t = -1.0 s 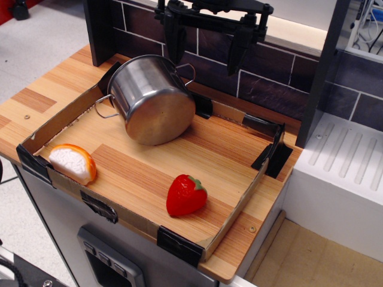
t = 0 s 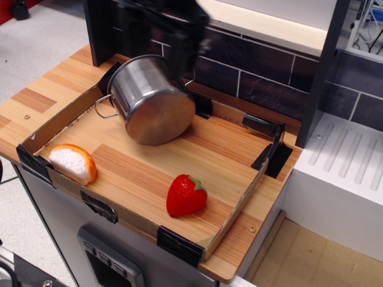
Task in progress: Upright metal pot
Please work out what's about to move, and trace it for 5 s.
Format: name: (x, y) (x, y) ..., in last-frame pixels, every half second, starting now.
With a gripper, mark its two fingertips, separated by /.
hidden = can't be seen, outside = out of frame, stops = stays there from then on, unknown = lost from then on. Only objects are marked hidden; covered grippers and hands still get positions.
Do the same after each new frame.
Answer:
metal pot: (151, 99) (151, 99) (151, 99) (153, 99) (157, 99) (160, 97) (153, 83) (142, 68) (144, 83) (151, 101) (151, 103)
black robot gripper: (136, 56)/(176, 78) (108, 65)/(140, 93) (80, 75)/(105, 107) (78, 90)/(99, 123) (90, 100)/(109, 133) (102, 113)/(108, 121) (99, 100)/(104, 108) (98, 82)/(102, 90) (99, 91)/(104, 99) (99, 109)/(104, 117) (85, 92)/(99, 110)

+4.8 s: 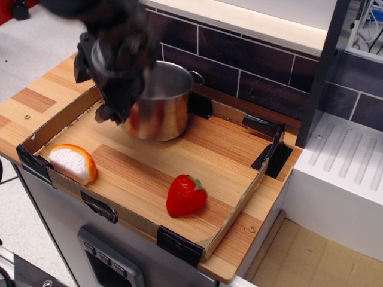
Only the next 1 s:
metal pot: (154, 100) (148, 106) (147, 109)
black robot gripper: (98, 112)/(102, 121) (74, 65)/(97, 92) (77, 29)/(102, 54)

